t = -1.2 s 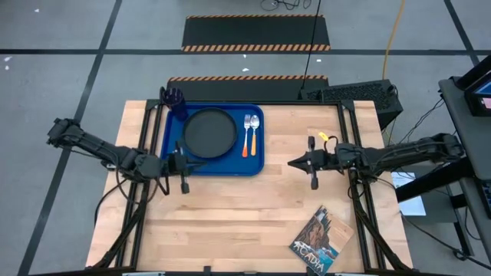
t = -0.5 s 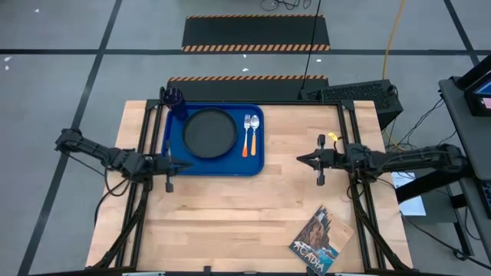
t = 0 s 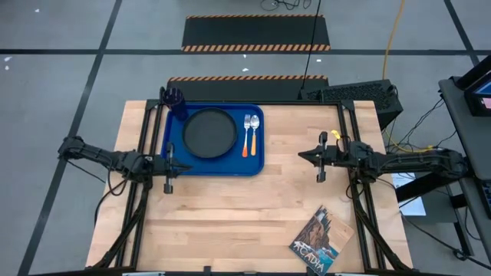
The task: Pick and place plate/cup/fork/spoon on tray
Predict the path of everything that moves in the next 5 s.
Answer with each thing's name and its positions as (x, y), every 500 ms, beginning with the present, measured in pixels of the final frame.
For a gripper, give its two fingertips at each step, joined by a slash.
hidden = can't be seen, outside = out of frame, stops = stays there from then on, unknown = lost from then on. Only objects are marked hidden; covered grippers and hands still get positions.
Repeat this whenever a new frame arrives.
robot's right gripper: (299, 155)/(299, 155) (299, 155)/(299, 155) (302, 154)/(302, 154) (306, 158)/(306, 158) (307, 158)/(307, 158) (307, 162)/(307, 162) stops

